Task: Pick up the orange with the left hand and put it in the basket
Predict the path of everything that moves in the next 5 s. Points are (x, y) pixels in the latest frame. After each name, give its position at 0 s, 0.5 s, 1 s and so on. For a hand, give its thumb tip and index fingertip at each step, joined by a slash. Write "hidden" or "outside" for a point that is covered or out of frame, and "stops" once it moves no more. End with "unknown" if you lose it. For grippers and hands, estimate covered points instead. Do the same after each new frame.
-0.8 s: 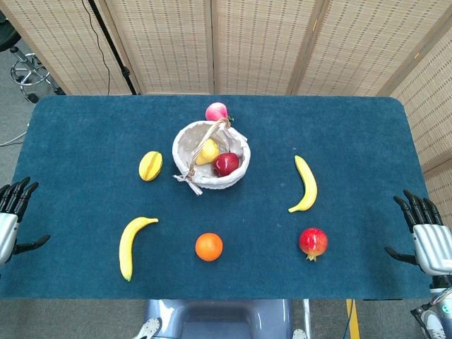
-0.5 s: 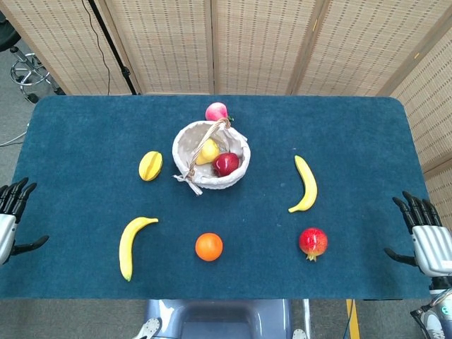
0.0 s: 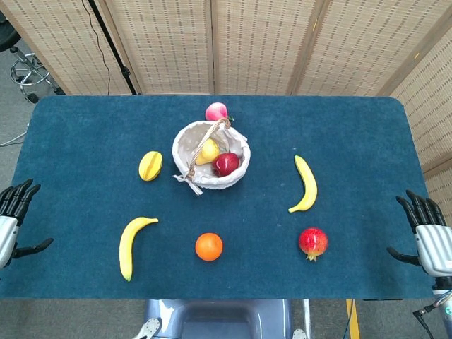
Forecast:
orange: (209, 247) (209, 247) (209, 247) (209, 247) (209, 247) (207, 236) (187, 214) (131, 178) (115, 145) (152, 141) (177, 144)
left robot hand: (53, 239)/(40, 185) (106, 252)/(104, 197) (161, 264)/(171, 212) (194, 262)/(209, 212) (210, 263)/(226, 215) (214, 251)/(222, 221) (196, 226)/(201, 206) (145, 187)/(144, 165) (130, 152)/(126, 132) (165, 146)/(163, 128) (190, 151)/(189, 133)
right robot hand: (387, 248)/(396, 197) (388, 249)/(397, 198) (389, 250)/(400, 199) (393, 252)/(404, 201) (397, 252)/(410, 201) (400, 254)/(413, 203) (400, 255)/(414, 205) (400, 256)/(413, 206) (401, 259)/(414, 209) (402, 261)/(415, 212) (401, 264)/(414, 215)

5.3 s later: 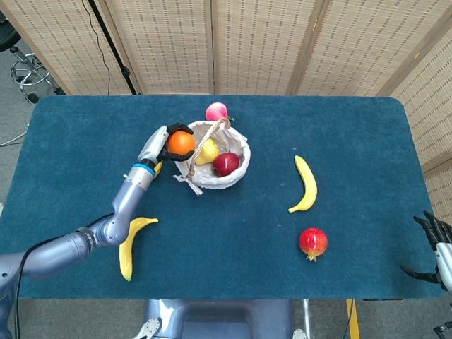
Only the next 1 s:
orange: (181, 143) (202, 166) (202, 166)
left robot hand: (194, 151)/(193, 133) (191, 157)/(181, 108) (121, 182)/(113, 129)
right robot hand: (400, 266)/(414, 217) (399, 268)/(410, 219) (391, 261)/(401, 212)

